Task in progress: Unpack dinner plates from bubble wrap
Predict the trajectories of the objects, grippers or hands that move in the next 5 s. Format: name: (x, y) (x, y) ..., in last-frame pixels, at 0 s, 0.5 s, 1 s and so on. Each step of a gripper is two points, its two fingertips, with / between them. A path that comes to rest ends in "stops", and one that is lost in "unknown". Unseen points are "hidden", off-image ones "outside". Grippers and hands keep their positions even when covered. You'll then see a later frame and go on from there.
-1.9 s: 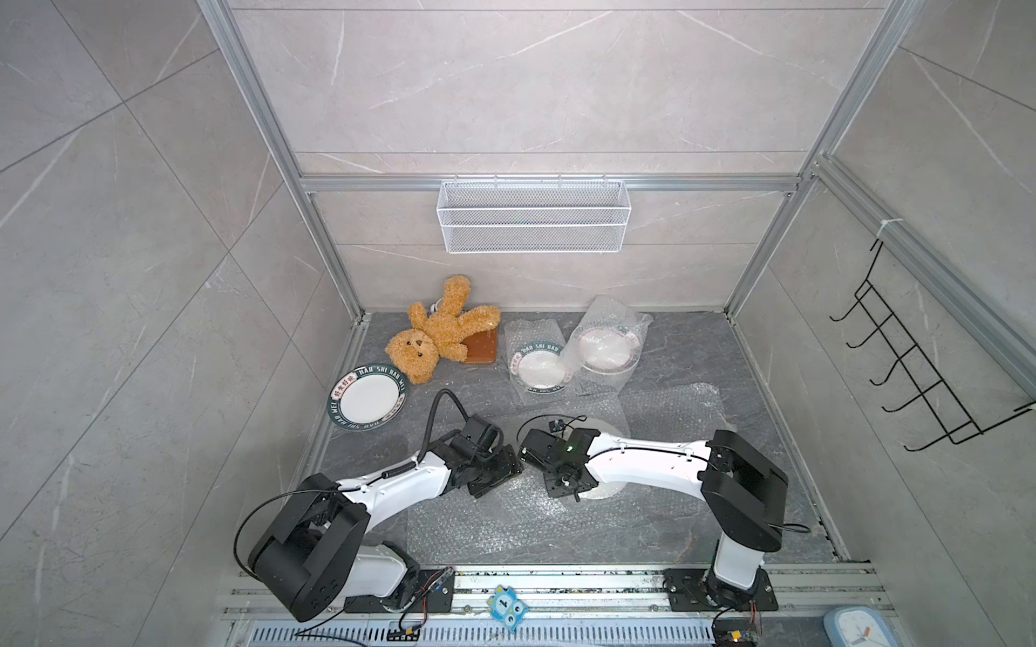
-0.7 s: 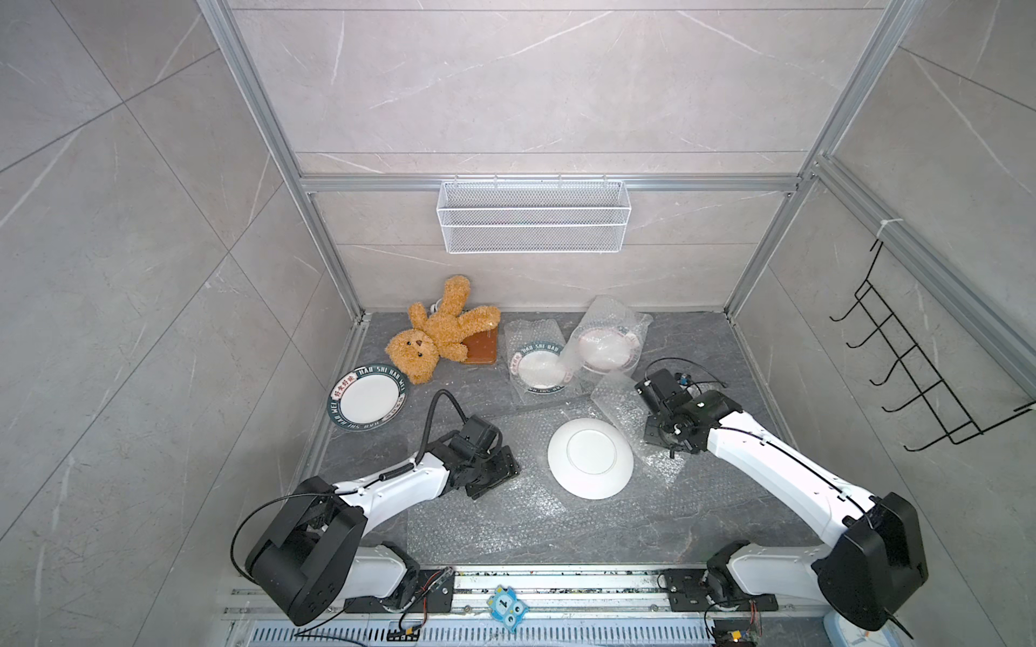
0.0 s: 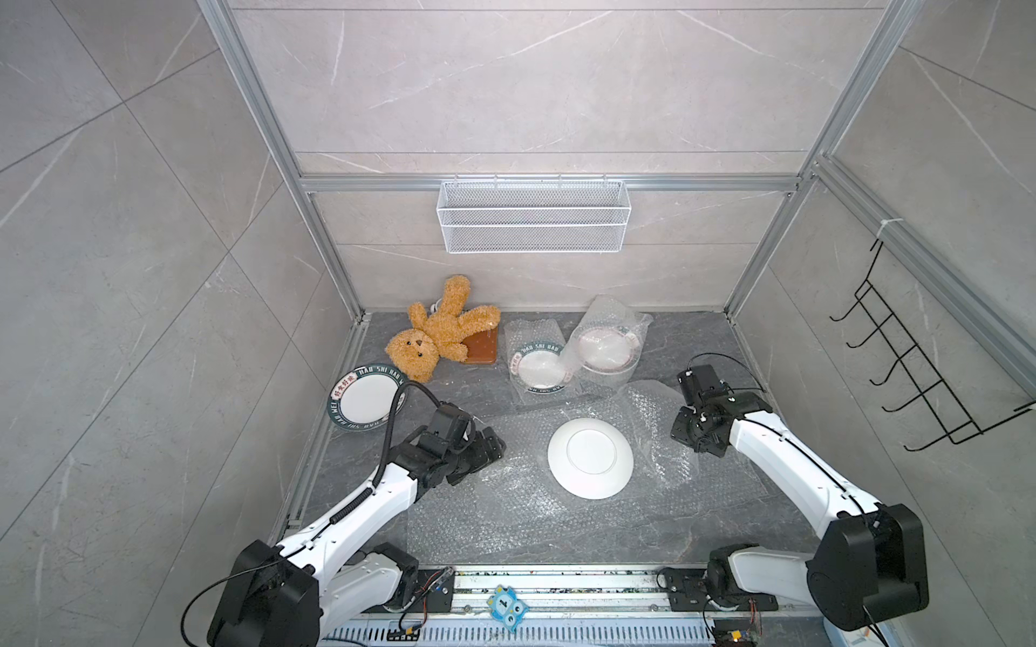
white plate with green and red rim: (591, 458) (591, 458) (599, 458) (607, 458) (609, 458) (609, 458) (609, 458) (609, 458) (612, 456) (619, 448) (625, 441)
large bubble wrap sheet: (570, 471) (576, 469) (589, 469) (598, 470) stops
left gripper: (503, 445)/(497, 456) (500, 450)/(494, 461) (512, 435)/(505, 446) (526, 430)/(519, 441) (546, 433)/(539, 443) (579, 441)/(570, 452) (593, 445)/(583, 456) (594, 446)/(585, 456) (596, 443)/(586, 452) (601, 433)/(595, 441) (608, 426)/(604, 434)
right gripper: (673, 433)/(680, 440) (694, 430)/(701, 438) (710, 429)/(717, 437) (725, 430)/(738, 447) (713, 429)/(739, 461) (650, 434)/(677, 460) (624, 439)/(652, 462) (622, 443)/(652, 466) (623, 443)/(654, 466) (625, 442)/(656, 465) (628, 427)/(660, 451)

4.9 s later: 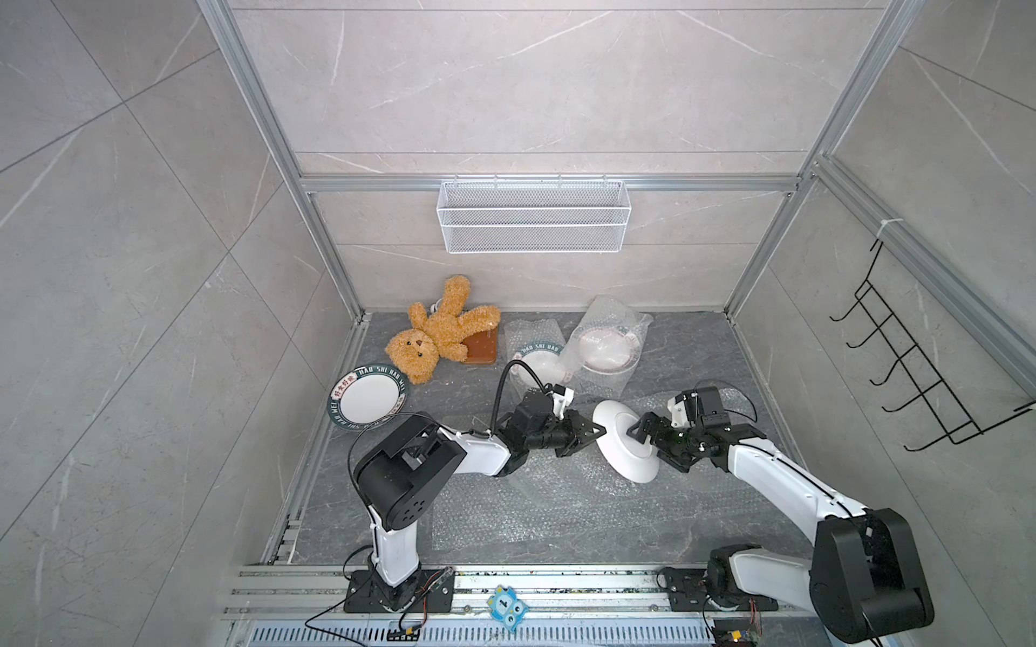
white plate with green and red rim: (625, 442) (625, 437) (594, 429) (545, 433) (536, 447) (536, 453) (543, 455) (549, 456) stops
left gripper: (607, 427)/(602, 435) (614, 421)/(609, 429) (589, 416)/(584, 424) (564, 425)/(557, 434) (585, 448)/(568, 454) (600, 460)/(582, 467) (607, 459)/(595, 472) (605, 458)/(598, 476) (571, 457)/(564, 473) (537, 456)/(529, 469) (521, 457)/(514, 468)
right gripper: (626, 432)/(659, 456) (635, 406)/(667, 432) (643, 404)/(677, 429) (647, 411)/(679, 436) (650, 427)/(674, 452) (650, 435)/(671, 458) (650, 435)/(671, 459) (643, 437)/(664, 461) (611, 447)/(632, 470) (579, 457)/(600, 479) (566, 462)/(588, 483)

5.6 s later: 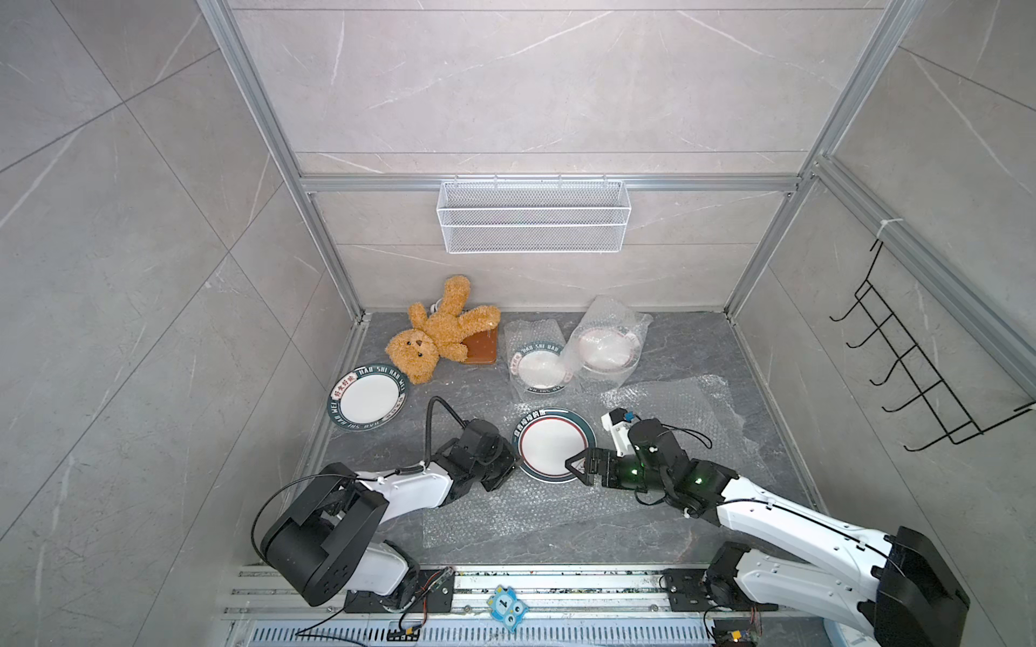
white plate with green and red rim: (554, 445) (546, 448) (517, 429) (448, 398) (362, 399) (361, 405) (361, 408) (361, 403) stops
left gripper: (518, 458)/(512, 469) (509, 457)/(503, 467) (482, 444)/(478, 452) (421, 421)/(421, 429) (345, 421)/(351, 429) (343, 424)/(352, 432) (345, 423)/(353, 432) (345, 414)/(353, 424) (350, 416)/(358, 424) (353, 404)/(355, 421) (409, 420)/(396, 444)
right gripper: (565, 463)/(588, 484) (570, 450)/(590, 473) (579, 432)/(600, 460) (590, 438)/(612, 466) (589, 443)/(611, 470) (576, 442)/(597, 464) (571, 431)/(594, 450) (571, 424)/(596, 442) (571, 416)/(610, 435) (573, 406)/(617, 430) (599, 407)/(643, 436)

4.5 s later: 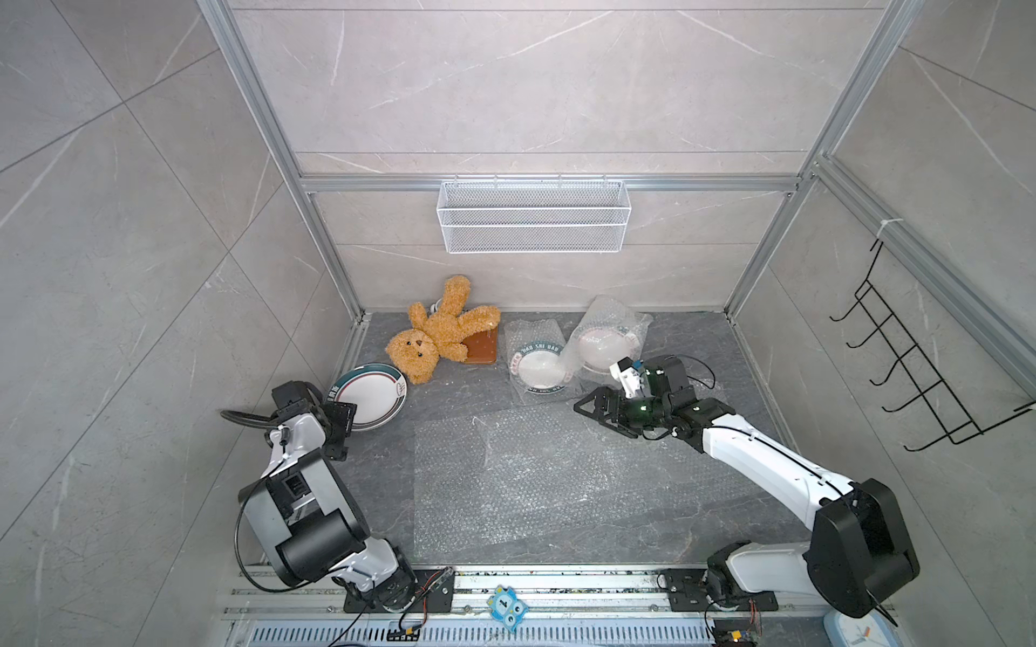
left gripper: (353, 404)/(355, 421) (409, 420)/(396, 444) (465, 435)/(437, 468) (492, 425)/(455, 459) (499, 411)/(463, 444) (499, 431)/(461, 465) (509, 453)/(468, 484) (515, 455)/(483, 480) (508, 463)/(486, 479) (495, 464)/(485, 473) (479, 465)/(457, 487)
right gripper: (573, 406)/(617, 430) (599, 407)/(643, 436) (624, 409)/(669, 442) (643, 421)/(685, 458) (653, 421)/(692, 463) (659, 394)/(689, 435) (654, 399)/(678, 436) (647, 397)/(663, 433) stops

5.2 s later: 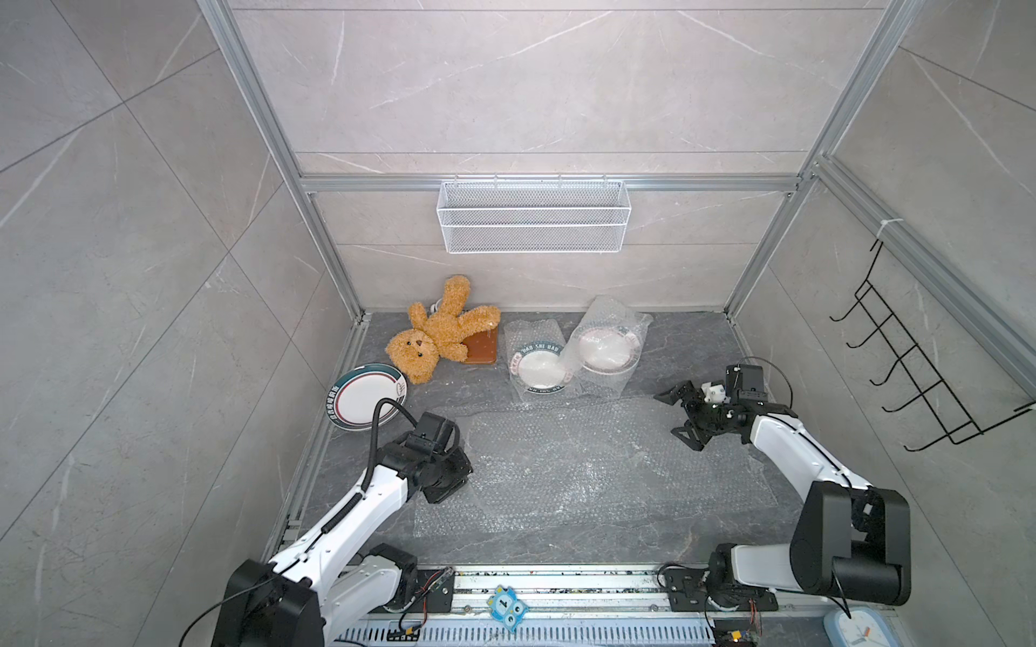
small plate with green lettered rim: (541, 367) (541, 367) (541, 367) (541, 367) (541, 367) (542, 364) (532, 361) (526, 356) (566, 393) (614, 442) (610, 447)
small bubble wrap sleeve: (537, 361) (537, 361) (537, 361) (537, 361) (538, 360) (539, 358) (531, 356) (523, 350) (563, 387) (612, 435) (608, 440)
left gripper: (471, 469)/(440, 500) (473, 459)/(421, 505) (486, 422)/(450, 456) (499, 385)/(480, 408) (510, 356)/(504, 368) (511, 355)/(507, 364) (502, 351)/(498, 359) (494, 348)/(491, 355) (533, 382)/(530, 388) (581, 424)/(578, 430) (576, 430)/(568, 441)
right gripper: (654, 396)/(672, 432) (656, 409)/(675, 443) (653, 401)/(670, 433) (651, 392)/(665, 424) (649, 386)/(660, 417) (647, 388)/(660, 419) (648, 384)/(661, 416) (650, 378)/(663, 410) (648, 386)/(667, 416) (644, 398)/(672, 425) (614, 424)/(642, 444)

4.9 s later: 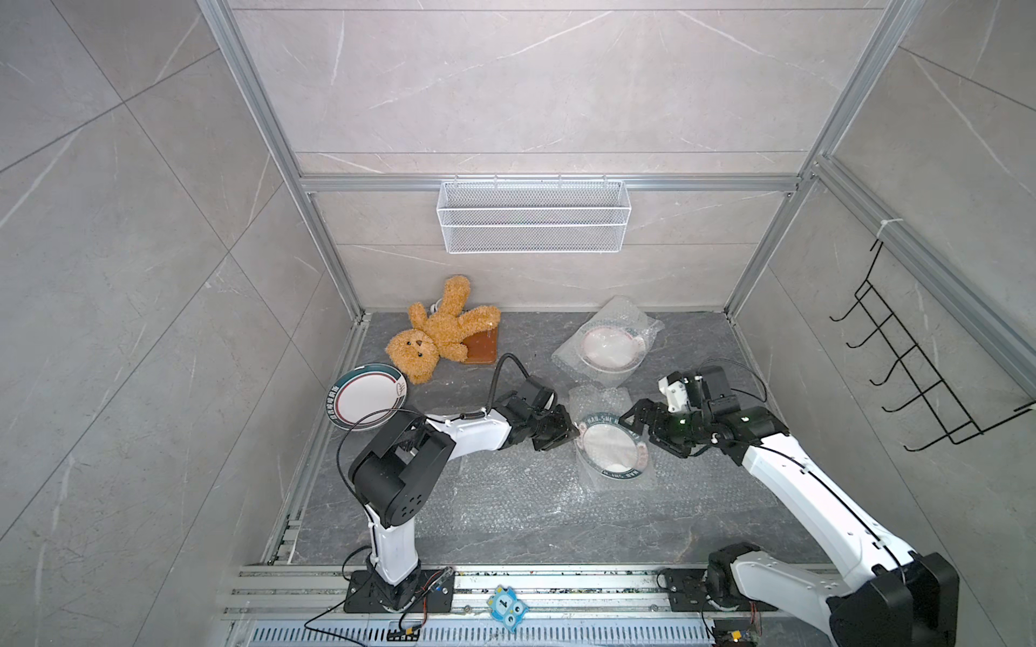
small bubble wrap sleeve: (609, 440) (605, 442) (605, 442) (605, 442) (605, 442) (605, 442) (605, 441) (601, 439) (593, 436) (587, 433) (584, 432)
left gripper: (578, 429)/(575, 437) (568, 433)/(541, 459) (534, 464)/(507, 488) (549, 465)/(530, 484) (564, 465)/(553, 480) (574, 466)/(568, 477) (576, 466)/(571, 476) (575, 464)/(570, 473) stops
right gripper: (620, 421)/(651, 442) (592, 438)/(605, 455) (570, 463)/(578, 487) (572, 468)/(580, 489) (575, 474)/(582, 491) (577, 478)/(584, 492) (579, 479)/(587, 491) (584, 477)/(590, 488) (590, 473)/(597, 485) (594, 468)/(602, 482) (588, 458)/(597, 480)

